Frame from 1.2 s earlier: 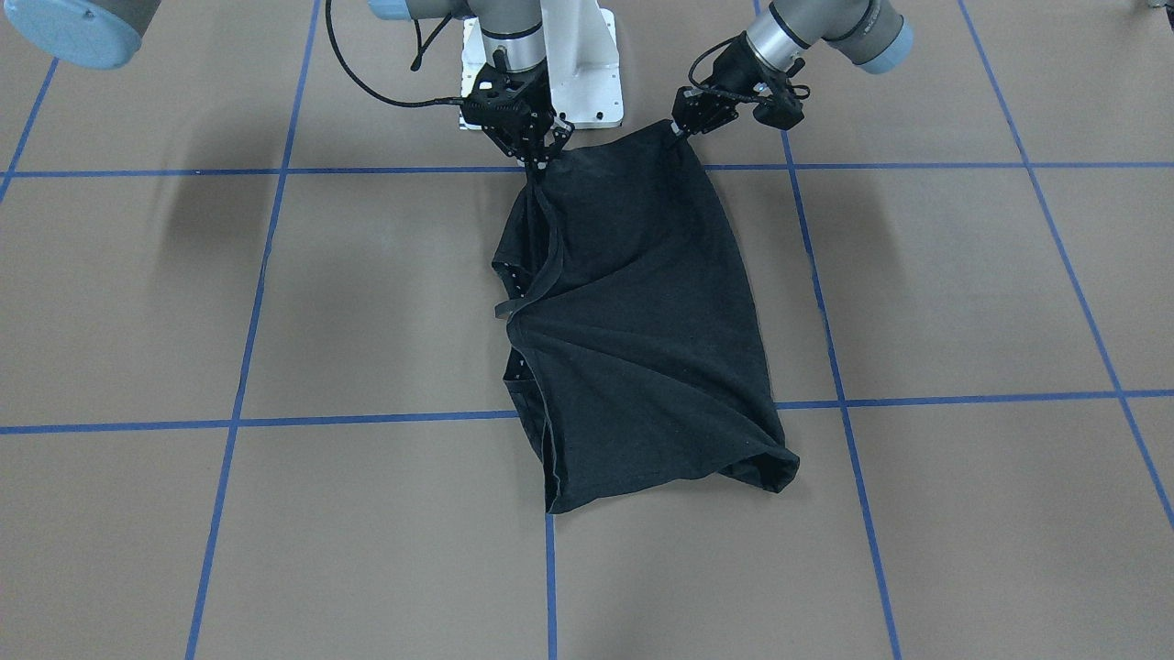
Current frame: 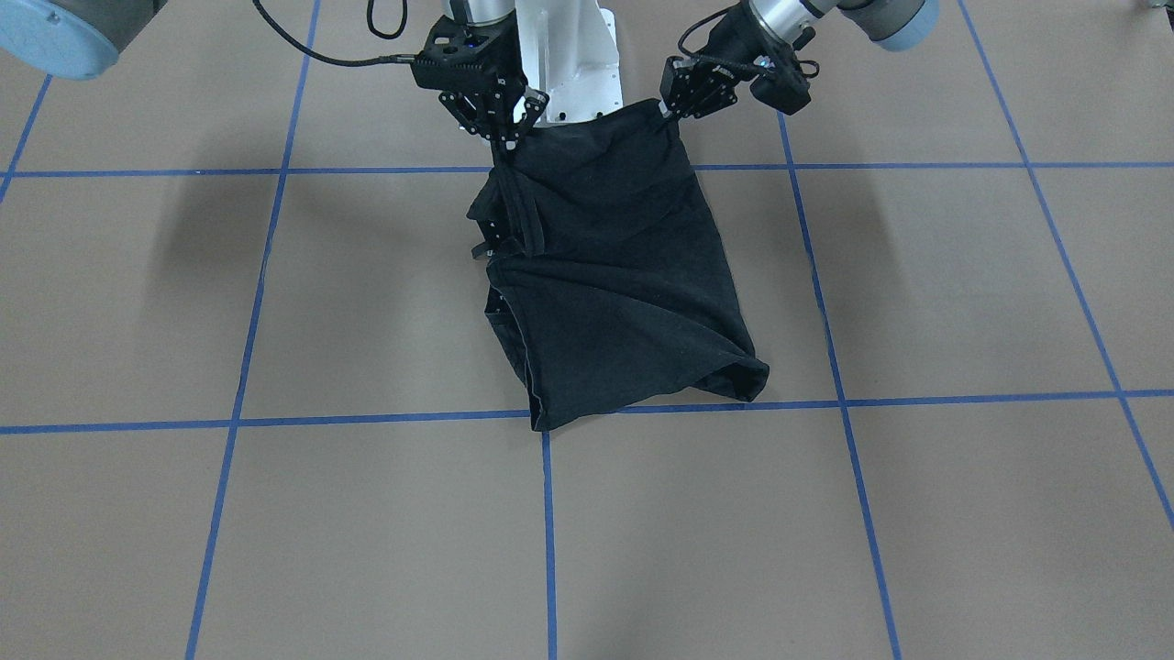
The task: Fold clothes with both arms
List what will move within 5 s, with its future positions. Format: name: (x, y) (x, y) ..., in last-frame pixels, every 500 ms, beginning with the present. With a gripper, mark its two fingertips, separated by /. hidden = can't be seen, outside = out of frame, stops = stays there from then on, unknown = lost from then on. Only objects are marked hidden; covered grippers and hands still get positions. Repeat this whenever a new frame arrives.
black garment: (614, 275) (619, 300) (623, 325) (628, 342) (632, 351) stops
robot's left gripper: (655, 129)/(653, 128) (674, 208)/(672, 208) (701, 290)/(698, 290) (730, 368)/(728, 368) (770, 373)/(729, 368) (803, 359)/(744, 346) (914, 341)/(843, 318) (1066, 307)/(992, 282) (1131, 275)/(1063, 257) outside/(1147, 242) outside
robot's right gripper: (506, 164)/(502, 164) (524, 236)/(520, 235) (531, 297)/(527, 296) (540, 359)/(536, 357) (533, 403)/(494, 391) (517, 397)/(446, 381) (343, 348)/(268, 347) (91, 310)/(5, 324) outside outside outside

